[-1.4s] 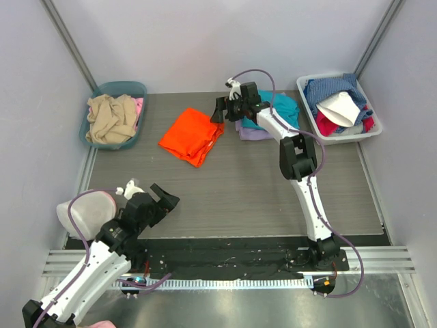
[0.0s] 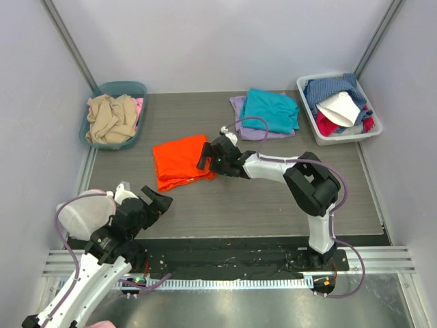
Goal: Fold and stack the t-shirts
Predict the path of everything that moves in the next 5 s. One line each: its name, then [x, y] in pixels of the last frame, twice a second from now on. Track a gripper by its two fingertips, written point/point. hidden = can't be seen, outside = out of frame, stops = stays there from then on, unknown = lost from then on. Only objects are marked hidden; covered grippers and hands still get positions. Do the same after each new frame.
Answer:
orange folded t-shirt: [184, 162] [184, 162] [184, 162] [181, 162] [180, 158] [199, 131] [216, 111] [228, 107] [240, 104] [253, 100] [262, 102]
robot's right gripper: [199, 165]/[218, 170] [214, 152]/[233, 156] [205, 154]/[222, 157] [192, 159]/[208, 161] [197, 164]/[197, 164] [211, 127]/[212, 127] [231, 115]/[231, 115] [229, 87]/[229, 87] [251, 85]/[251, 85] [269, 82]/[269, 82] [282, 89]/[283, 89]

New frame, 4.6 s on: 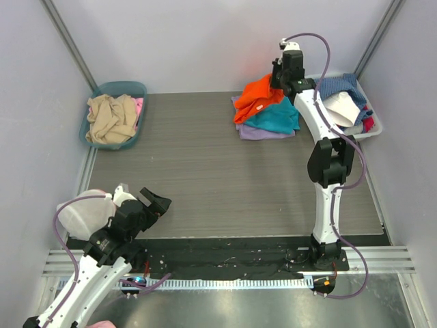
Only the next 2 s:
orange folded t-shirt: [257, 98] [264, 103] [269, 109] stops
robot's left gripper: [155, 213]/[169, 200] [155, 214]/[169, 200] [155, 214]/[169, 200] [156, 214]/[170, 200] [156, 203]/[175, 191]
robot's right gripper: [272, 80]/[273, 80] [285, 92]/[286, 93] [283, 95]/[301, 98] [284, 86]/[302, 89] [265, 128]/[285, 131]

